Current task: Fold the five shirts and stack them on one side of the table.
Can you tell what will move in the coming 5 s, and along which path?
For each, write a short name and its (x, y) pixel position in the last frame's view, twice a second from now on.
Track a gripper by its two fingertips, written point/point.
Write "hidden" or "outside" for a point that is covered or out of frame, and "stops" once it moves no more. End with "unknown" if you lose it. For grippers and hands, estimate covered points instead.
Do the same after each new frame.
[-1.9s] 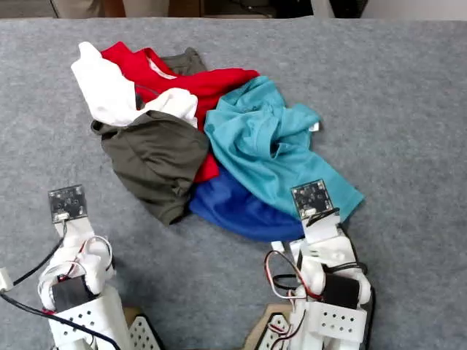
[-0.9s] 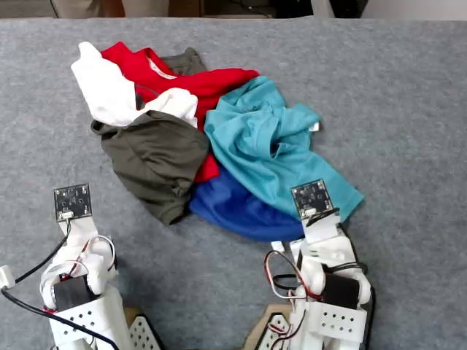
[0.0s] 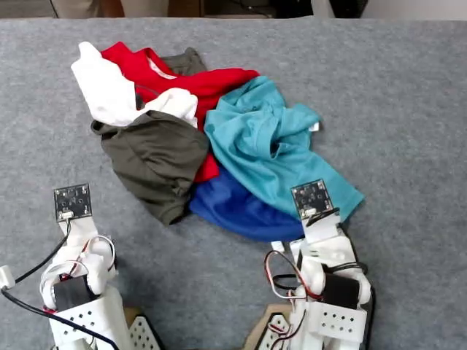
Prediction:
right gripper: (309, 252)/(317, 249) (309, 252)/(317, 249) (309, 252)/(317, 249) (309, 252)/(317, 249) (309, 252)/(317, 249) (309, 252)/(317, 249) (309, 250)/(317, 248) (309, 250)/(317, 248) (309, 250)/(317, 248) (309, 250)/(317, 248) (312, 212)/(320, 210)

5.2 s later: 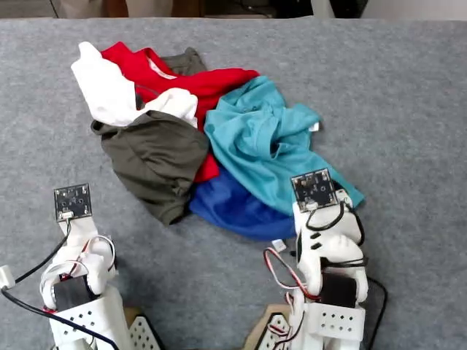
left gripper: (106, 256)/(113, 255) (106, 256)/(113, 255) (106, 256)/(113, 255) (106, 256)/(113, 255) (106, 256)/(113, 255) (106, 256)/(113, 255) (104, 251)/(111, 251) (76, 216)/(84, 215) (61, 179)/(70, 177) (81, 161)/(94, 159) (114, 153)/(131, 151)
right gripper: (313, 187)/(322, 185) (308, 208)/(317, 206) (307, 209)/(316, 207) (307, 209)/(316, 207) (307, 209)/(316, 207) (309, 202)/(318, 200) (311, 195)/(320, 193) (317, 179)/(326, 177) (304, 172)/(314, 170) (295, 174)/(304, 172) (297, 175)/(306, 174)

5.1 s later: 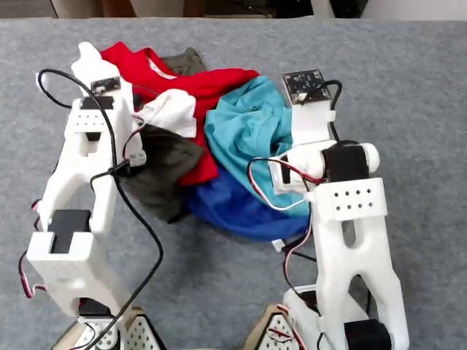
teal shirt: (274, 152) (274, 152) (274, 152) (274, 152) (274, 152) (252, 149) (240, 149) (240, 149) (240, 149) (241, 149) (253, 143)
red shirt: (179, 100) (179, 100) (179, 100) (179, 100) (178, 101) (169, 101) (160, 102) (160, 102) (160, 102) (161, 102) (154, 105)
white shirt: (127, 98) (127, 98) (127, 98) (127, 98) (127, 98) (119, 99) (93, 106) (85, 111) stops
olive green shirt: (161, 149) (161, 147) (161, 147) (161, 147) (161, 147) (158, 148) (150, 149) stops
royal blue shirt: (242, 186) (242, 186) (242, 186) (242, 186) (242, 186) (236, 186) (225, 183) (225, 183) (225, 183) (225, 183) (226, 176)
left gripper: (120, 151)/(139, 149) (103, 131)/(114, 129) (106, 129)/(117, 126) (204, 125)/(216, 127) (207, 142)/(217, 143) (173, 133)/(182, 133) (104, 126)/(113, 124) (4, 120)/(15, 117) (35, 125)/(45, 120) (111, 125)/(121, 122) (119, 126)/(129, 123)
right gripper: (297, 176)/(306, 174) (297, 176)/(306, 174) (302, 182)/(311, 181) (336, 182)/(346, 183) (336, 186)/(346, 187) (336, 185)/(346, 187) (329, 186)/(339, 187) (288, 182)/(300, 180) (253, 157)/(277, 151) (234, 150)/(263, 142) (256, 134)/(269, 131)

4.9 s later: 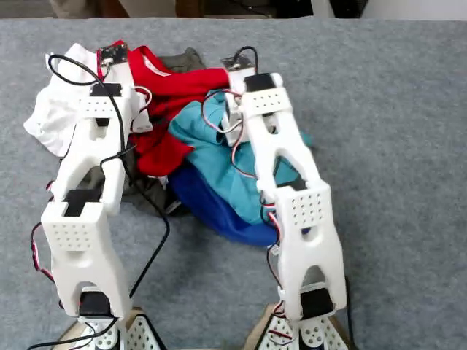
teal shirt: (244, 146) (288, 133) (333, 122) (333, 125) (333, 128) (333, 132) (334, 132) (337, 129) (340, 128) (338, 128) (335, 128)
red shirt: (158, 103) (135, 115) (93, 117) (94, 117) (94, 117) (91, 117) (84, 116) (65, 108) (39, 97) (35, 95) (32, 94)
white shirt: (85, 111) (91, 113) (89, 120) (88, 121) (88, 122) (87, 122) (83, 122) (66, 121) (39, 118) (38, 116) (36, 114)
olive green shirt: (150, 150) (153, 150) (156, 149) (156, 149) (156, 149) (156, 149) (157, 148) (161, 140) (155, 136) (153, 139) (151, 142)
royal blue shirt: (225, 180) (226, 162) (225, 159) (225, 159) (225, 159) (225, 159) (218, 159) (182, 158) (128, 157) (108, 158) (88, 160)
left gripper: (131, 125)/(142, 123) (70, 128)/(80, 123) (20, 121)/(30, 116) (34, 100)/(44, 95) (53, 89)/(63, 83) (94, 109)/(104, 104) (148, 129)/(159, 125) (107, 129)/(117, 125) (41, 136)/(50, 131) (90, 127)/(100, 123) (140, 117)/(150, 115)
right gripper: (244, 138)/(258, 134) (304, 120)/(314, 120) (351, 113)/(360, 116) (325, 108)/(334, 108) (300, 104)/(311, 102) (279, 108)/(292, 105) (264, 118)/(279, 114) (287, 113)/(304, 109) (308, 109)/(325, 106) (309, 114)/(330, 111) (310, 118)/(334, 116)

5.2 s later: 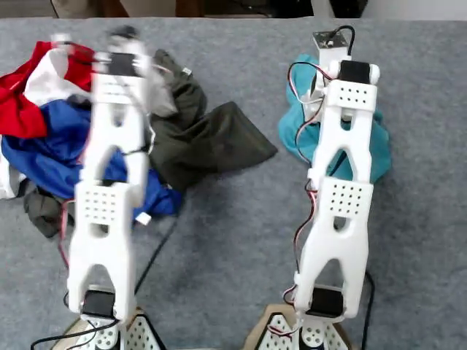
teal shirt: (334, 128) (334, 128) (334, 128) (334, 128) (333, 128) (332, 131) (331, 132) (328, 124) (300, 108) (253, 102) (251, 122)
red shirt: (31, 93) (31, 93) (37, 88) stops
white shirt: (35, 114) (35, 114) (28, 108) (13, 96) (7, 92) stops
olive green shirt: (150, 144) (136, 144) (105, 135) (66, 139) (52, 142) (54, 145) (55, 147) (48, 149) (34, 149) (28, 146) (34, 148)
royal blue shirt: (80, 160) (80, 160) (69, 158) (32, 168) (17, 175) (19, 178) (20, 180) (19, 182) (16, 183) (16, 188) (20, 192)
left gripper: (160, 114)/(170, 112) (150, 128)/(160, 126) (86, 136)/(97, 131) outside outside (28, 103)/(39, 97) (54, 120)/(64, 114) (51, 136)/(61, 130) (19, 137)/(29, 131) outside outside
right gripper: (310, 120)/(336, 118) (310, 116)/(337, 114) (310, 112)/(338, 109) (310, 109)/(338, 107) (310, 94)/(339, 93) (302, 102)/(330, 99) (299, 103)/(318, 99) (302, 73)/(313, 71) (282, 42)/(292, 39) (249, 30)/(259, 27) (271, 58)/(282, 54)

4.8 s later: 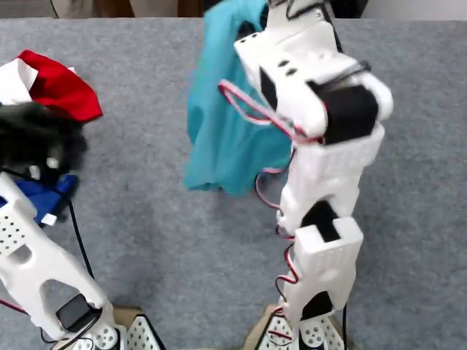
teal shirt: (241, 104) (266, 149) (279, 161) (292, 173) (276, 172) (228, 178) (214, 184) (208, 191) (207, 192) (207, 192) (196, 187)
olive green shirt: (31, 146) (39, 151) stops
left gripper: outside (71, 113)/(82, 107) (134, 134)/(146, 130) (197, 155)/(210, 154) (174, 152)/(183, 150) (114, 172)/(122, 171) (102, 158)/(119, 153) (103, 136)/(130, 126) (167, 131)/(193, 115) (194, 143)/(205, 138) (163, 117)/(170, 115)
right gripper: (245, 27)/(256, 23) (311, 105)/(320, 101) (342, 132)/(350, 127) (374, 158)/(381, 154) (371, 165)/(378, 160) (328, 165)/(334, 158) (326, 161)/(340, 148) (335, 157)/(358, 136) (330, 164)/(353, 144) stops

